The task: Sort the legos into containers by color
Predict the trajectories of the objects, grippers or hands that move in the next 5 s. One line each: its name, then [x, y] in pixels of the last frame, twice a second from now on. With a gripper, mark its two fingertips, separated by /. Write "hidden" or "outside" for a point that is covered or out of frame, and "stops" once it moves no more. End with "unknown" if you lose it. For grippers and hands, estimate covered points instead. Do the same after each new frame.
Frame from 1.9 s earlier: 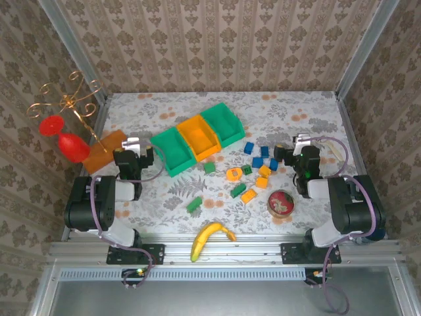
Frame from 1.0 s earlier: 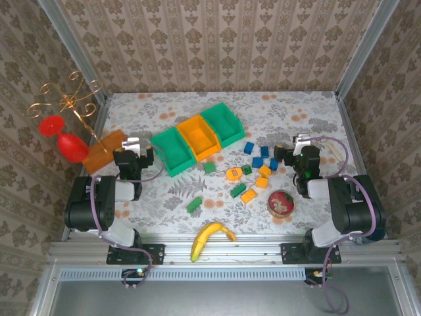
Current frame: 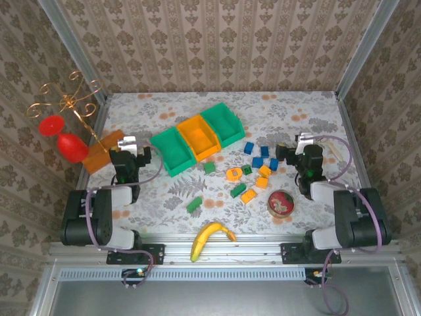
green plastic bin: [172, 151] [172, 151] [172, 151] [172, 150] [171, 147] [170, 144] [172, 141] stops
green plastic bin: [223, 125] [223, 125] [223, 125] [224, 126] [225, 129] [227, 131] [229, 130] stops
robot's left gripper: [119, 146]/[143, 144] [118, 147]/[142, 142] [151, 135]/[175, 131] [178, 139]/[200, 138] [180, 144]/[196, 144] [181, 144]/[188, 145] [182, 142]/[191, 143] [185, 138]/[194, 138] [178, 131]/[191, 131] [171, 170]/[192, 174] [178, 195]/[198, 204]
robot's right gripper: [282, 144]/[305, 144] [293, 139]/[318, 143] [290, 148]/[314, 153] [291, 161]/[316, 169] [284, 166]/[308, 173] [276, 171]/[300, 177] [272, 169]/[296, 174] [270, 166]/[294, 171] stops

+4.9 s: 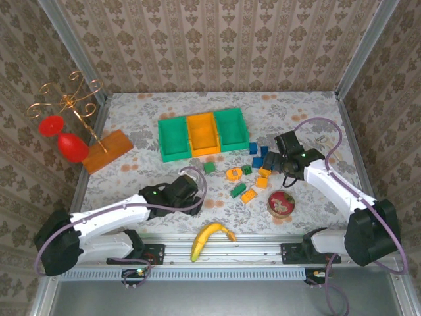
robot's left gripper: [177, 192]/[197, 201] [180, 199]/[198, 209] [185, 201]/[198, 208] [191, 202]/[195, 204] [186, 179]/[191, 180] [173, 145]/[178, 145] [166, 139]/[171, 139] [167, 135]/[173, 134] [166, 134]/[177, 133] [156, 132]/[178, 130] [147, 140]/[171, 137]
robot's right gripper: [270, 164]/[294, 170] [273, 163]/[296, 171] [273, 163]/[296, 171] [273, 163]/[296, 170] [272, 163]/[296, 170] [271, 163]/[294, 170] [269, 164]/[291, 170] [267, 165]/[288, 171] [267, 165]/[288, 171] [264, 168]/[285, 173] [255, 173]/[276, 177]

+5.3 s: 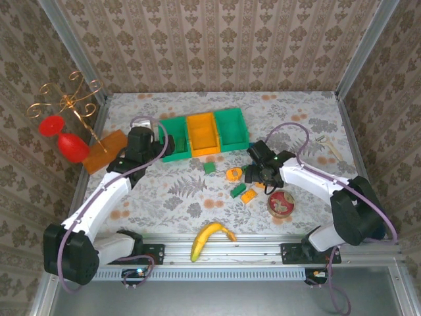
robot's left gripper: [144, 144]/[168, 139] [143, 146]/[166, 141] [144, 147]/[167, 141] [146, 147]/[168, 141] [146, 147]/[168, 141] [146, 147]/[168, 142] [144, 147]/[167, 141] [143, 149]/[165, 143] [142, 151]/[164, 145] stops
robot's right gripper: [252, 178]/[273, 181] [246, 179]/[266, 181] [251, 179]/[269, 180] [253, 182]/[268, 183] [254, 182]/[264, 183] [242, 168]/[252, 168] [219, 152]/[229, 150] [208, 140]/[217, 138] [203, 136]/[212, 133] stops

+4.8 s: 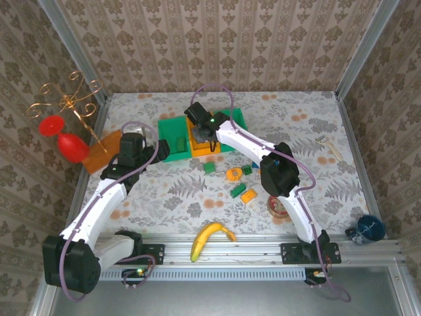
robot's left gripper: [141, 151]/[163, 145] [140, 151]/[162, 144] [139, 150]/[161, 143] [149, 150]/[172, 146] [180, 156]/[203, 160] [194, 161]/[215, 167] [200, 163]/[219, 168] [201, 165]/[218, 169] [208, 168]/[221, 172] stops
robot's right gripper: [201, 135]/[210, 131] [200, 136]/[212, 131] [202, 133]/[216, 128] [223, 145]/[247, 142] [250, 156]/[275, 158] [258, 158]/[283, 163] stops

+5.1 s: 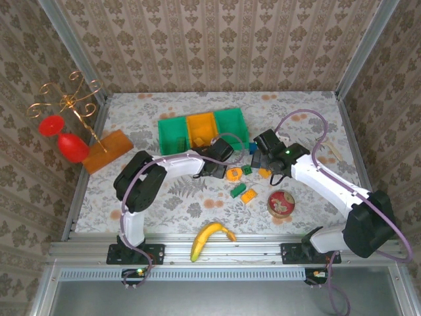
robot's left gripper: [206, 165]/[219, 170] [211, 167]/[217, 169] [202, 159]/[209, 161] [181, 147]/[188, 148] [172, 138]/[179, 139] [165, 134]/[173, 134] [163, 134]/[176, 134] [155, 130]/[175, 129] [143, 142]/[168, 139] [142, 149]/[166, 145] [142, 149]/[167, 146]
robot's right gripper: [260, 160]/[285, 166] [260, 161]/[284, 166] [261, 160]/[285, 166] [265, 160]/[289, 166] [269, 160]/[290, 166] [264, 153]/[283, 157] [262, 148]/[280, 151] [263, 147]/[281, 151] [262, 147]/[280, 151] [261, 143]/[279, 146] [260, 144]/[276, 146]

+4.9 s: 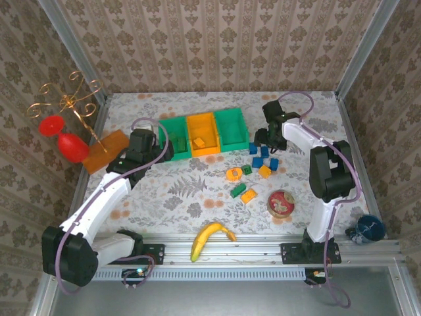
robot's right gripper: [260, 144]/[276, 146] [261, 147]/[275, 149] [262, 149]/[275, 151] [262, 153]/[274, 155] [264, 155]/[274, 157] [267, 155]/[273, 155] [268, 154]/[273, 155] [267, 148]/[272, 148] [247, 133]/[252, 133] [231, 129]/[236, 128] [230, 130]/[235, 130]

